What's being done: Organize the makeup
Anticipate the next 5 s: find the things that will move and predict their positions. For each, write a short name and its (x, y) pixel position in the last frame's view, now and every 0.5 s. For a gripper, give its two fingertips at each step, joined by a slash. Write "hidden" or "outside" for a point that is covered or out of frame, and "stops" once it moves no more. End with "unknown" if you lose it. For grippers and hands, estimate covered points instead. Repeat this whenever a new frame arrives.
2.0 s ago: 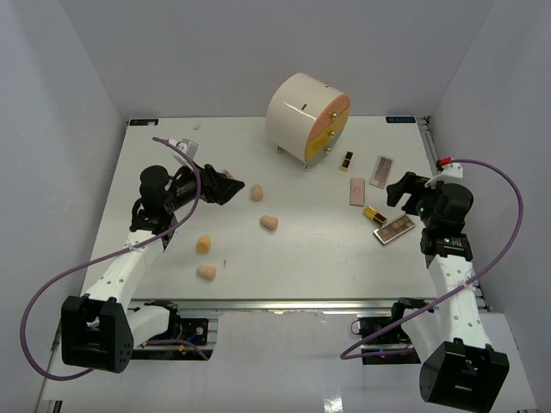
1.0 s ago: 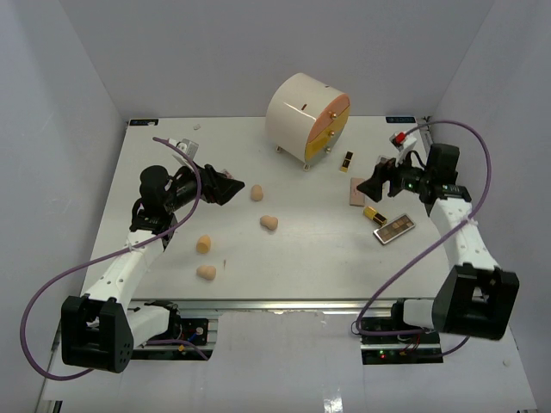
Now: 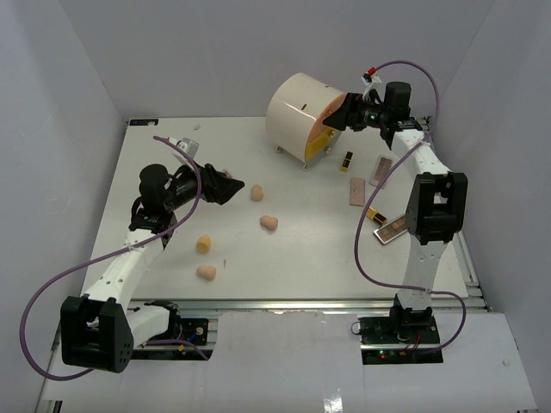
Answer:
peach drawer with gold knob: (328, 116) (328, 116) (329, 117) (335, 121) (338, 124) stops
beige gourd-shaped makeup sponge: (269, 222) (269, 222) (269, 222) (269, 222) (269, 222) (269, 222) (269, 222) (269, 222) (272, 214) (278, 201) (317, 123)
robot's left gripper: (226, 174)/(243, 182) (226, 174)/(243, 183) (226, 174)/(243, 183) (226, 175)/(243, 183) (226, 175)/(243, 183) (228, 175)/(244, 183) (257, 195)/(272, 197) (260, 222)/(277, 218) (264, 218)/(274, 215) (272, 209)/(274, 209) (317, 112)/(319, 112)
robot's right gripper: (323, 121)/(336, 121) (327, 116)/(334, 115) (332, 116)/(335, 116) (350, 127)/(353, 127) (352, 132)/(358, 132) (358, 142)/(372, 140) (353, 201)/(366, 185) (353, 210)/(367, 193) stops

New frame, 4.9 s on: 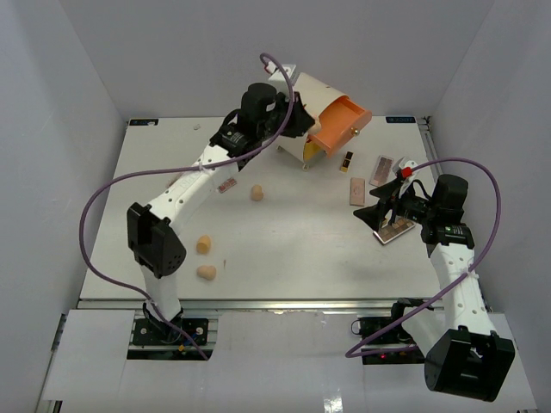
beige gourd-shaped makeup sponge: (313, 126) (336, 112) (344, 116) (337, 131) hidden (333, 138) stops
beige egg-shaped makeup sponge: (257, 193) (257, 193) (257, 193) (257, 193) (257, 193) (257, 193) hidden hidden (269, 180) (305, 135) (334, 109)
robot's left gripper: (311, 121)/(313, 121) (338, 114)/(340, 115) (342, 106)/(346, 107) (334, 103)/(350, 109) (329, 112)/(354, 123) (204, 157)/(235, 166) (185, 193)/(216, 197) (188, 193)/(219, 198) stops
robot's right gripper: (354, 210)/(369, 192) (354, 211)/(369, 192) (353, 211)/(369, 192) (353, 211)/(369, 192) (353, 214)/(368, 194) (295, 221)/(305, 198) (255, 204)/(270, 194) (248, 194)/(262, 188) (256, 193)/(259, 192) (270, 155)/(271, 153) (344, 113)/(346, 112)

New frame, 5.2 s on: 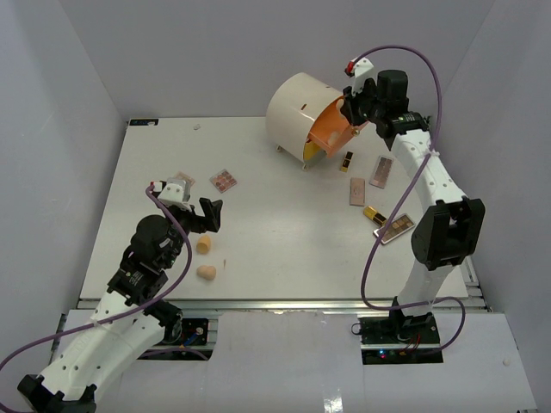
beige egg-shaped makeup sponge: (343, 106) (341, 118) (339, 127) stops
orange flat-ended makeup sponge: (203, 244) (203, 244) (203, 244) (203, 244) (203, 244) (205, 242) (209, 238) (243, 195) (305, 126) (337, 116) hidden
robot's left gripper: (190, 193)/(221, 199) (191, 193)/(221, 200) (193, 194)/(223, 201) (222, 218)/(237, 218) (198, 249)/(210, 244) (196, 246)/(206, 242) (206, 238)/(209, 237) (234, 206)/(236, 205) (318, 114)/(320, 114) (335, 117)/(339, 119) (326, 110)/(343, 117)
robot's right gripper: (342, 110)/(344, 108) (337, 109)/(348, 103) (330, 119)/(345, 109) (319, 208)/(324, 192) (325, 215)/(330, 198) (326, 215)/(331, 197) (326, 215)/(332, 197) (327, 214)/(332, 197) (340, 204)/(349, 188) (346, 201)/(355, 185) (345, 202)/(354, 186)

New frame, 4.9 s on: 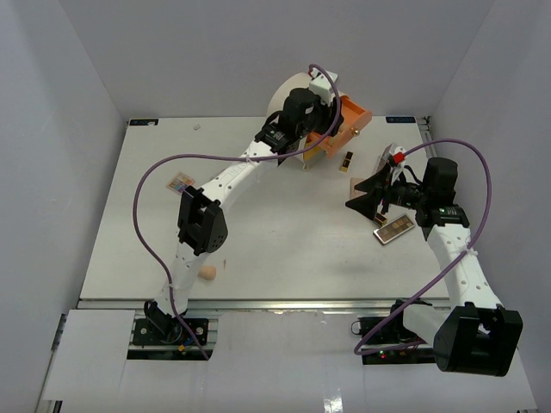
beige gourd-shaped makeup sponge: (207, 272) (207, 272) (207, 272) (207, 272) (207, 272) hidden (225, 245) (290, 151) (336, 116) hidden hidden
robot's left gripper: (327, 112)/(343, 118) (330, 112)/(348, 120) (270, 133)/(298, 147) (157, 183)/(190, 179) (140, 189)/(174, 181) (142, 189)/(175, 181) (145, 188)/(178, 181) (154, 186)/(188, 182) (161, 185)/(194, 184) (162, 185)/(195, 184) (170, 184)/(202, 185)
robot's right gripper: (345, 202)/(354, 186) (345, 202)/(353, 187) (309, 239)/(309, 216) (235, 269)/(233, 245) (209, 281)/(215, 263) (206, 279)/(211, 268) (225, 253)/(225, 252) (309, 145)/(311, 143) (341, 121)/(344, 120) (330, 116)/(345, 109) (332, 118)/(347, 110)

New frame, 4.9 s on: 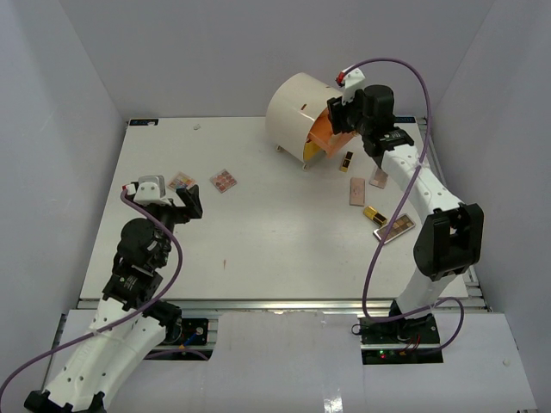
peach drawer with gold knob: (339, 125) (339, 125) (339, 125) (339, 125) (334, 121) (328, 113) (328, 112) (328, 112) (328, 112) (331, 116) (334, 120)
yellow drawer with gold knob: (327, 134) (327, 134) (327, 134) (327, 134) (327, 134) (326, 131) (327, 131) (327, 131) (327, 131) (331, 134) (339, 139)
robot's left gripper: (163, 185)/(196, 184) (216, 170)/(242, 176) (255, 105)/(272, 105) (266, 111)/(279, 110) (271, 113)/(282, 113) stops
robot's right gripper: (329, 116)/(345, 108) (352, 135)/(360, 132) (371, 168)/(378, 168) (362, 170)/(367, 171) (346, 137)/(350, 138) (324, 123)/(329, 123) (343, 135)/(358, 132) (330, 137)/(343, 131) (327, 130)/(336, 125) (331, 130)/(334, 128) (347, 143)/(350, 141)

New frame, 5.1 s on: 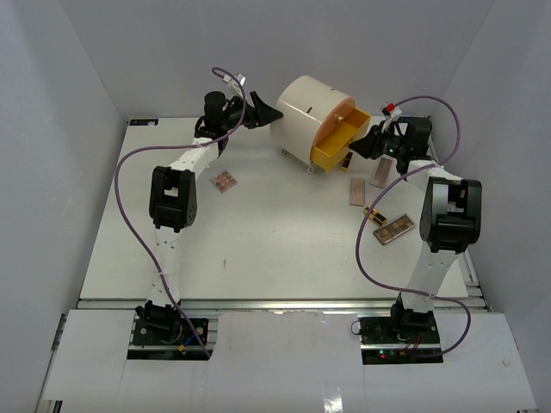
gold and black lipstick: (375, 215) (375, 215) (375, 215) (375, 215) (375, 215) (375, 215) (375, 215) (375, 213) (376, 209) (370, 181) (349, 139)
robot's left gripper: (270, 116)/(281, 114) (269, 115)/(280, 113) (259, 112)/(272, 109) (217, 106)/(235, 103) (210, 174)/(231, 174) stops
robot's right gripper: (350, 145)/(353, 143) (354, 149)/(357, 147) (354, 153)/(366, 147) (365, 171)/(383, 157) (371, 219)/(387, 203) (372, 223)/(388, 208) (371, 217)/(385, 204) (372, 217)/(377, 212) (373, 214)/(377, 211) (374, 182)/(378, 178) (347, 142)/(352, 138)

